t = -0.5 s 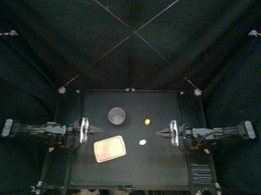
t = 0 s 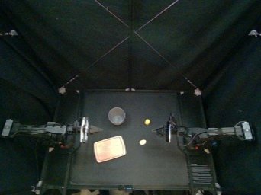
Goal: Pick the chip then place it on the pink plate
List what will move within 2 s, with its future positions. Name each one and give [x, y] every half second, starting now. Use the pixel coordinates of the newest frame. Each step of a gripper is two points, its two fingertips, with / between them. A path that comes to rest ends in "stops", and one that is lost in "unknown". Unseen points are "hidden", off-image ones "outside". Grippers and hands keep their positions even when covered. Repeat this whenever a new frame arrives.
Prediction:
right gripper: [152, 131]/[152, 131] [154, 135]/[157, 139] [151, 136]/[153, 140] [143, 140]/[144, 144] [141, 140]/[142, 145]

